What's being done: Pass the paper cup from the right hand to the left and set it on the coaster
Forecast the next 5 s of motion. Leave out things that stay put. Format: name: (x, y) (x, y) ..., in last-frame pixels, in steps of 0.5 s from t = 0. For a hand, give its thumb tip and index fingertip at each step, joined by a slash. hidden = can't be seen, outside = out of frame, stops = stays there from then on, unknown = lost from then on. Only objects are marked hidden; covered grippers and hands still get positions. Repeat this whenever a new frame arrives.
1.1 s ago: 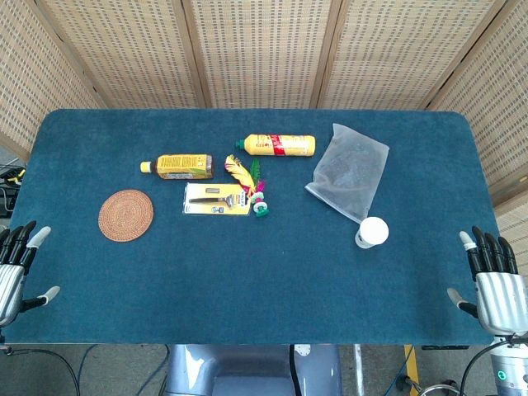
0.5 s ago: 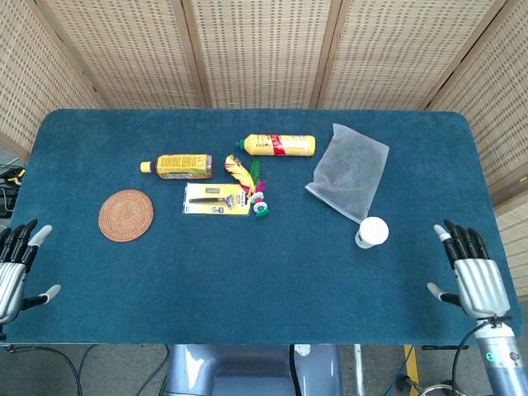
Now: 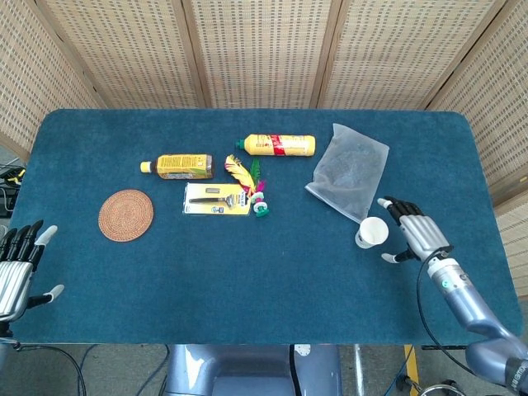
white paper cup: (372, 233) (371, 234) (357, 239) (305, 241) (252, 244) (245, 248) stops
left robot hand: (62, 287)/(55, 228) (63, 285)/(57, 226) (63, 285)/(56, 225) (64, 284)/(57, 224) (64, 284)/(57, 224) (64, 284)/(58, 225) (72, 281)/(69, 222) (118, 274)/(130, 222) (187, 266)/(221, 225) (225, 264)/(266, 230) (235, 268)/(275, 238)
right robot hand: (383, 256)/(379, 200) (369, 253)/(364, 209) (356, 251)/(350, 220) (305, 254)/(294, 225) (254, 257)/(240, 228) (252, 263)/(228, 219) (315, 244)/(295, 191) (387, 246)/(379, 190) (439, 269)/(448, 212) (456, 273)/(472, 215) (459, 274)/(476, 216)

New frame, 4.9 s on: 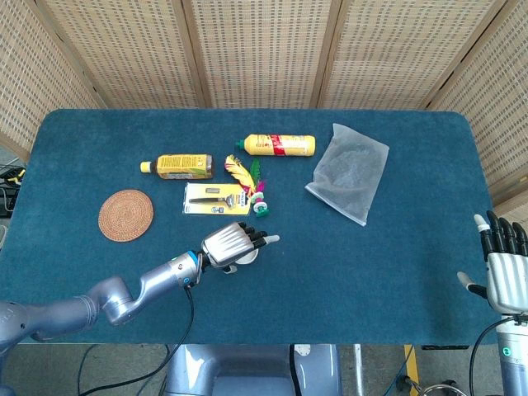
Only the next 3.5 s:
white paper cup: (245, 248) (239, 252) (188, 215) (131, 216) (111, 213) (117, 207) stops
left robot hand: (235, 269)/(278, 238) (233, 265)/(262, 242) (184, 230)/(207, 200) (129, 230)/(145, 198) (111, 226)/(122, 196) (117, 221)/(127, 191) (120, 222)/(134, 179) (98, 216)/(103, 160)
right robot hand: (459, 274)/(476, 216) (459, 273)/(476, 216) (451, 276)/(465, 217) (447, 276)/(460, 218) stops

